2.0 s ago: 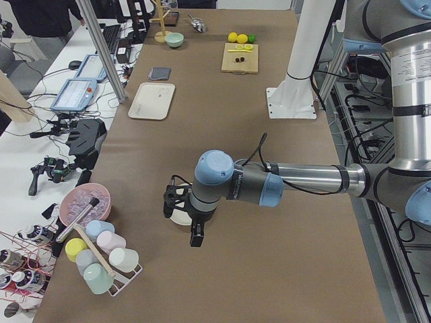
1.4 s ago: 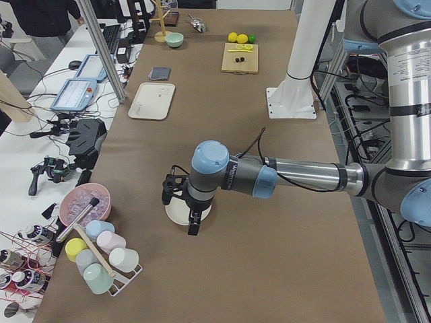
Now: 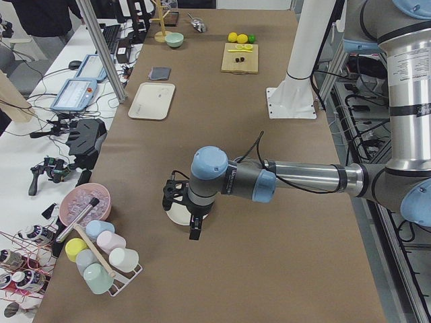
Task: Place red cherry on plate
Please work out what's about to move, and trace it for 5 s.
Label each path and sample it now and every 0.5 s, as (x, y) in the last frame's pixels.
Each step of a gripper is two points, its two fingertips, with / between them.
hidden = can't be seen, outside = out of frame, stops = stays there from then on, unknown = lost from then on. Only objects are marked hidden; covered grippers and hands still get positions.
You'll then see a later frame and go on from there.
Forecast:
round cream plate: (188, 207) (188, 207) (188, 206) (188, 205) (189, 204) (189, 201) (189, 197) (182, 181) (169, 152) (193, 119) (209, 99)
left gripper: (194, 240)/(195, 233) (187, 235)/(188, 229) (184, 234)/(185, 228) (183, 235)/(184, 230) (182, 237)/(183, 231) (179, 233)/(181, 228) (176, 228)/(177, 223) (167, 212)/(168, 208) (154, 184)/(155, 179) (190, 139)/(189, 135) (214, 111)/(213, 108)

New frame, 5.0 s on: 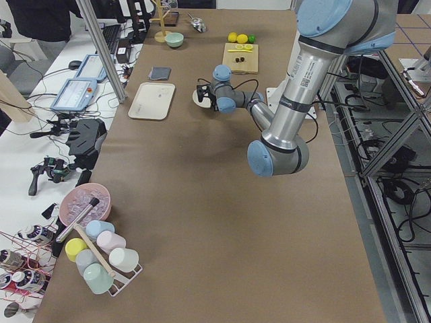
dark red cherry: (237, 60) (237, 60) (237, 60) (237, 60) (237, 60) (237, 60) (237, 60) (237, 60) (230, 63) (223, 65) (217, 69)
dark red cherry: (242, 59) (242, 59) (242, 59) (242, 59) (242, 59) (242, 59) (242, 59) (242, 59) (236, 62) (229, 65) (222, 69)
left gripper: (215, 111)/(213, 108) (205, 114)/(205, 111) (195, 116)/(197, 114) (186, 122)/(189, 120) (179, 128)/(181, 126) (175, 133)/(177, 130) (175, 135)/(177, 132) (176, 136)/(178, 134) (173, 146)/(175, 143) (170, 157)/(171, 154) (167, 168)/(169, 165)
right gripper: outside outside (215, 31)/(217, 28) (223, 41)/(224, 38) (233, 54)/(234, 51) (238, 61)/(239, 58) (238, 61)/(239, 58) (238, 61)/(238, 59) (231, 64)/(231, 61) (223, 66)/(223, 64) (215, 69)/(216, 66)

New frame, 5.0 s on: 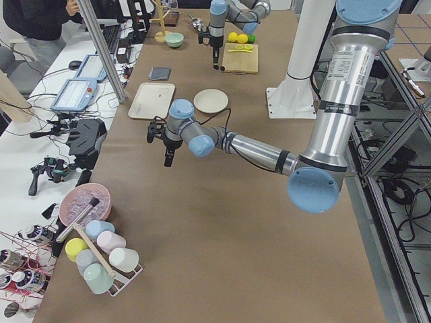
dark red cherry: (217, 68) (215, 79) (213, 90) (212, 100) stops
dark red cherry: (222, 68) (220, 78) (219, 89) (217, 99) stops
left gripper: (167, 166)/(168, 163) (170, 186)/(171, 182) (173, 206)/(174, 201) (176, 225)/(177, 221) (181, 230)/(182, 224) (185, 231)/(185, 226) (185, 231)/(186, 226) (186, 231)/(187, 225) (186, 230)/(187, 225) (180, 234)/(181, 228) (174, 237)/(175, 231)
right gripper: (215, 69)/(216, 66) (212, 70)/(213, 67) (209, 71)/(210, 68) (206, 72)/(207, 69) (206, 46)/(206, 43) (205, 22)/(206, 19) outside outside outside outside outside

